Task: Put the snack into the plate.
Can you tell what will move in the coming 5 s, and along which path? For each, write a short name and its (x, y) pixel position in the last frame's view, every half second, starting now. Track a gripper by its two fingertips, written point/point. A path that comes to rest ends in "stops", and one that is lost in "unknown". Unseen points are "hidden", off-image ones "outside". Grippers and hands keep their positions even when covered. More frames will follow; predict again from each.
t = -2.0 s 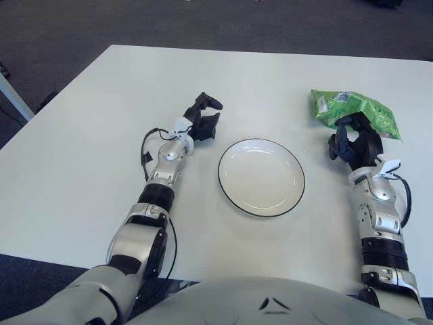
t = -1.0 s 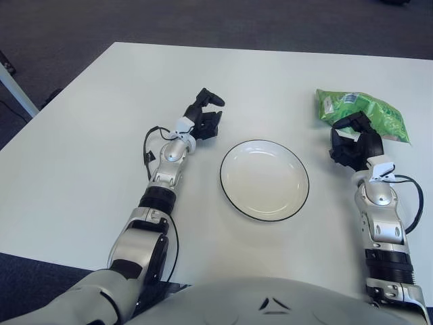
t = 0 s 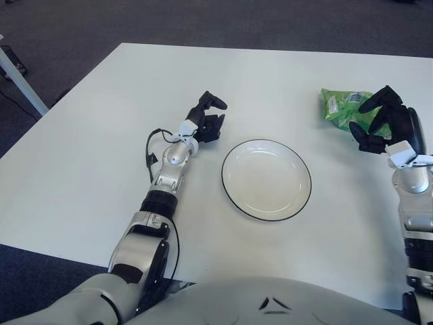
green snack bag: (368, 114) (368, 114) (368, 114) (368, 114) (368, 114) (368, 114) (366, 114) (365, 114) (365, 115) (364, 120) (363, 124)
right gripper: (350, 123)/(359, 110) (369, 110)/(381, 91) (368, 97)/(382, 70) (371, 87)/(379, 53) (372, 83)/(377, 52) (362, 93)/(364, 71) (357, 96)/(357, 77) (352, 96)/(351, 78) (351, 99)/(346, 82) (351, 106)/(341, 91) (352, 112)/(337, 100)

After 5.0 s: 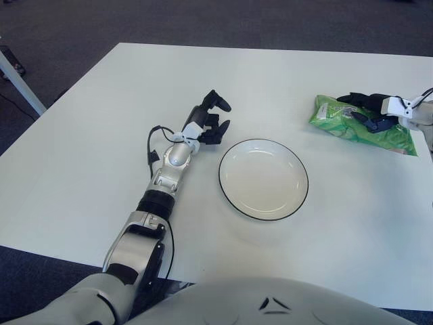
green snack bag: (363, 124) (367, 127) (371, 127) (376, 124) (382, 121) (385, 118) (377, 108) (362, 90) (342, 87) (318, 95) (295, 102)
left gripper: (229, 121)/(231, 110) (230, 121)/(231, 112) (231, 122)/(232, 112) (232, 123)/(233, 112) (232, 123)/(233, 112) (232, 123)/(233, 112) (232, 123)/(233, 113) (233, 123)/(232, 113) (231, 121)/(230, 112) (226, 117)/(225, 110) (222, 113)/(221, 107)
right gripper: (352, 112)/(337, 100) (354, 119)/(341, 104) (354, 125)/(347, 102) (361, 126)/(361, 103) (368, 126)/(373, 103) (372, 122)/(377, 98) (365, 113)/(368, 88) (349, 101)/(351, 70) (332, 101)/(329, 67) (313, 110)/(305, 76) (294, 118)/(281, 85)

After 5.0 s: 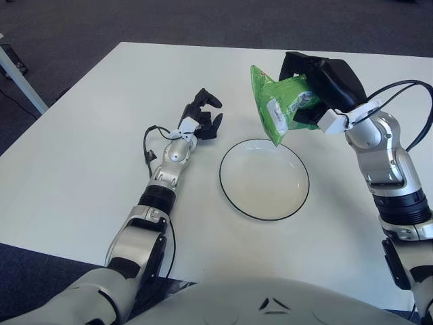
green snack bag: (295, 102) (284, 124) (278, 148) (272, 170) (268, 182) (267, 184) stops
left gripper: (222, 113)/(221, 107) (217, 112)/(218, 108) (216, 112)/(218, 109) (218, 113)/(220, 111) (220, 114)/(222, 112) (221, 114)/(224, 111) (222, 115)/(225, 112) (225, 116)/(228, 113) stops
right gripper: (294, 118)/(281, 85) (290, 139)/(272, 106) (289, 160)/(264, 127) (286, 179)/(257, 146) (282, 189)/(250, 156) (281, 191)/(250, 159) (271, 198)/(249, 161) (273, 201)/(242, 157) (285, 201)/(241, 146) (301, 195)/(254, 130) (320, 187)/(270, 114)

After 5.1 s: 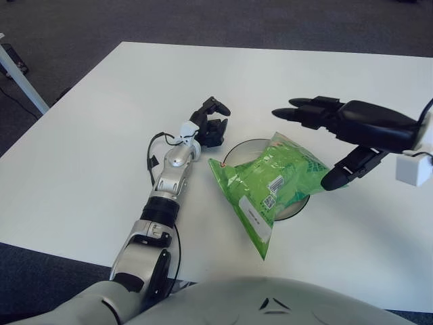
right gripper: (322, 186)/(272, 112) (331, 181)/(283, 104) (351, 171)/(312, 94) (374, 159)/(346, 82) (391, 151)/(377, 78) (394, 154)/(385, 84) (392, 152)/(396, 91) (394, 143)/(416, 96) (396, 140)/(412, 97) (394, 142)/(402, 104) (389, 146)/(382, 117)

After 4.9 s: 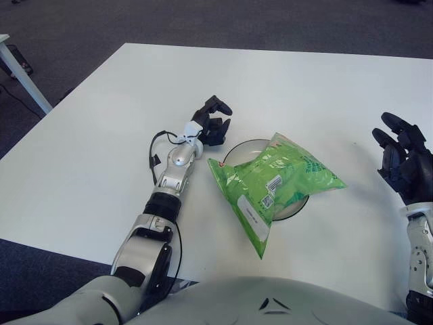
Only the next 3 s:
right gripper: (389, 146)/(382, 114) (392, 148)/(377, 130) (383, 152)/(376, 144) (380, 156)/(380, 152) (376, 157)/(377, 153) (370, 157)/(369, 153) (367, 158)/(367, 153)

